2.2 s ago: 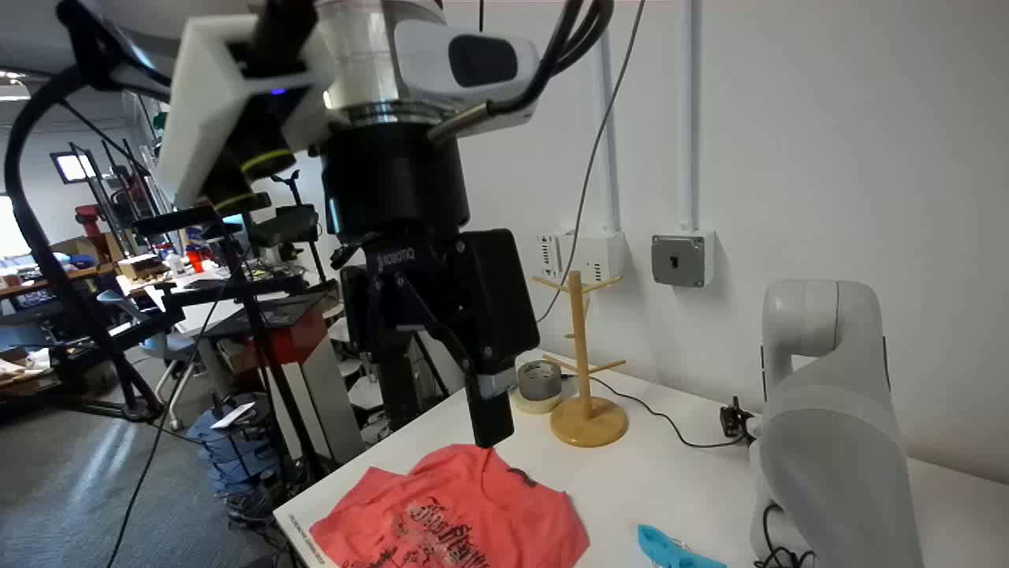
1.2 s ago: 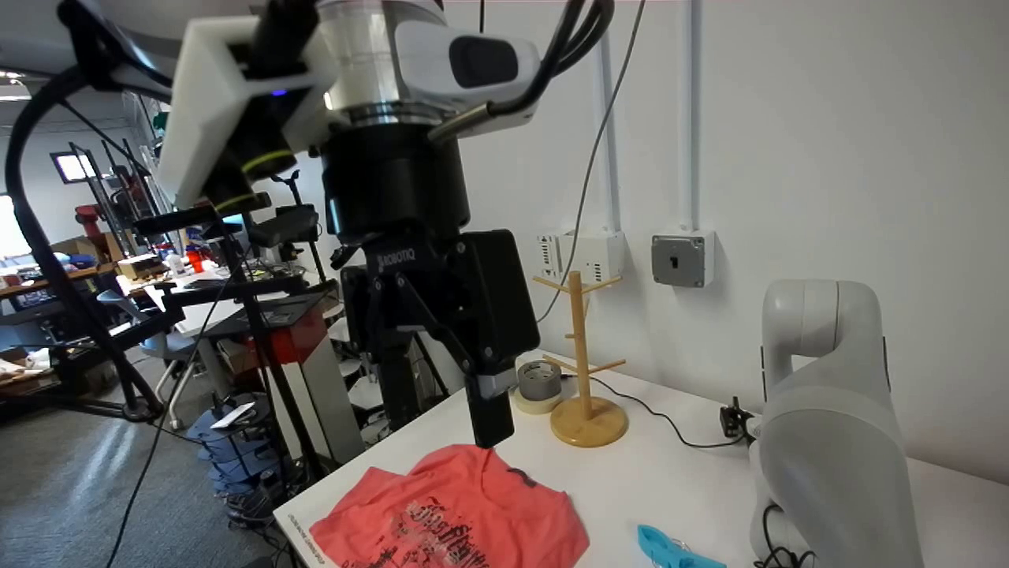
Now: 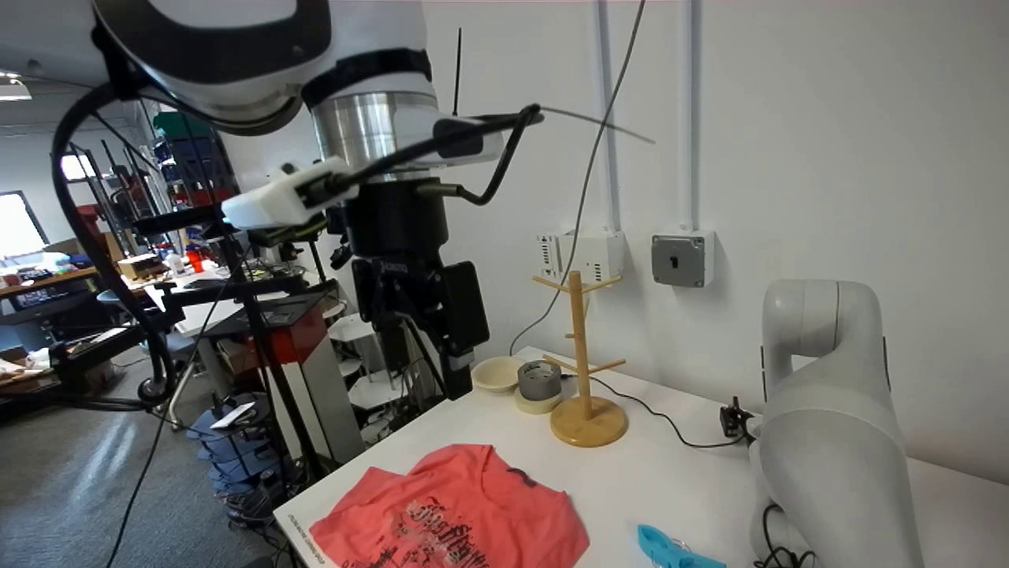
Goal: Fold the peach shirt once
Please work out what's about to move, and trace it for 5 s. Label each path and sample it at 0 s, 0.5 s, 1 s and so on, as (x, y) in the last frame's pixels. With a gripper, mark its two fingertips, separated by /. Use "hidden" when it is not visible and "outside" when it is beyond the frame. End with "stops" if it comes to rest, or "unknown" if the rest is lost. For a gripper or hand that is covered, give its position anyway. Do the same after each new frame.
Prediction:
black robot gripper: (399, 379)/(459, 396) (426, 397)/(466, 416) (421, 426)/(447, 454) (403, 457)/(419, 489) (398, 478)/(407, 512) (394, 492)/(399, 527) outside outside outside outside outside

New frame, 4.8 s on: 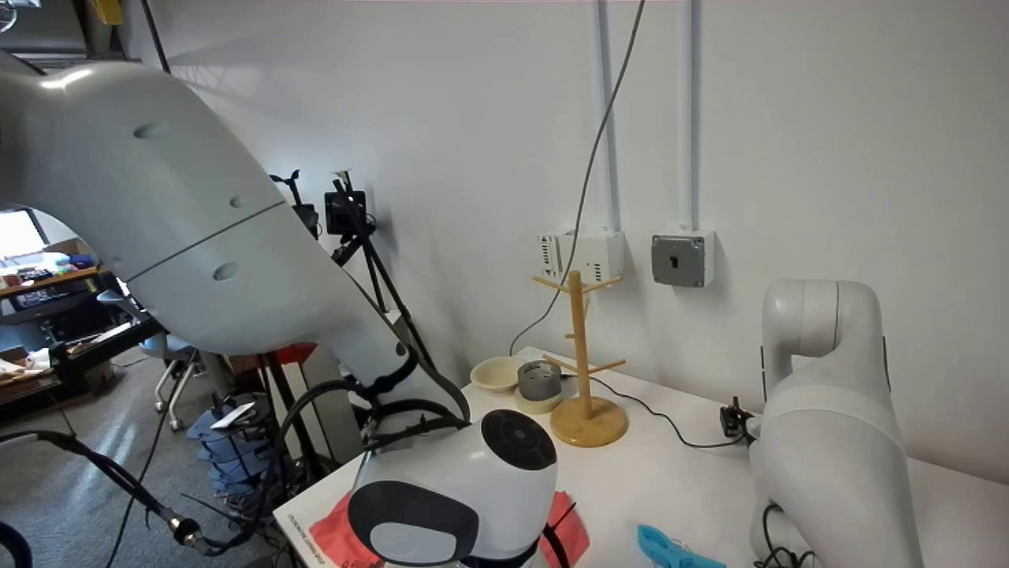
peach shirt: (451, 521) (451, 521) (451, 521) (459, 528) (481, 541) (487, 539) (471, 529) (448, 523) (430, 528) stops
black robot gripper: outside outside outside outside outside outside (423, 516)/(423, 524) (387, 522)/(387, 530) (341, 532)/(346, 541) (318, 542)/(337, 564) (321, 515)/(353, 551)

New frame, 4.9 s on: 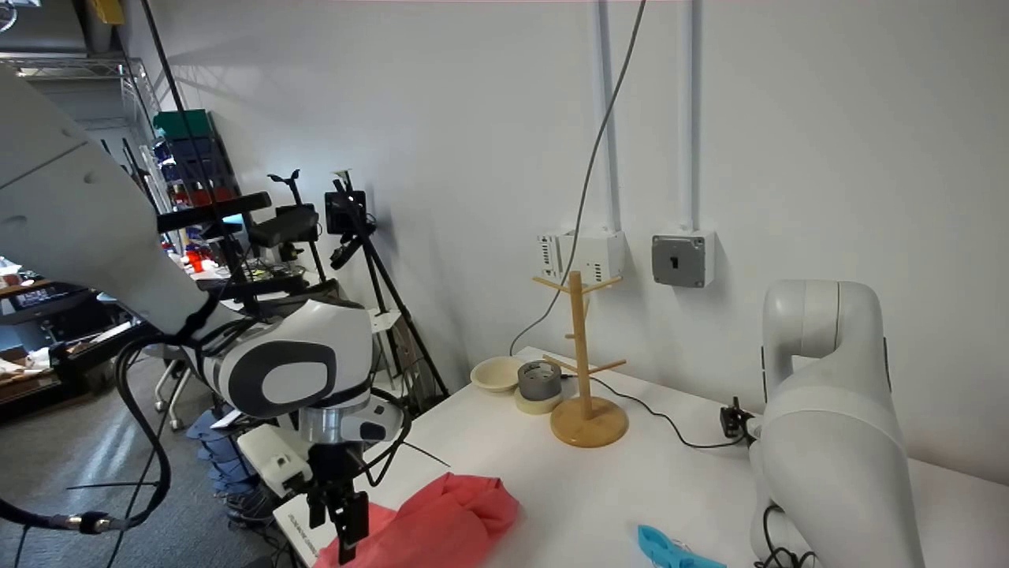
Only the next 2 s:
black robot gripper: (315, 525)/(347, 562) (337, 487)/(368, 520) (348, 436)/(381, 465) (354, 398)/(388, 422) (348, 390)/(381, 414)

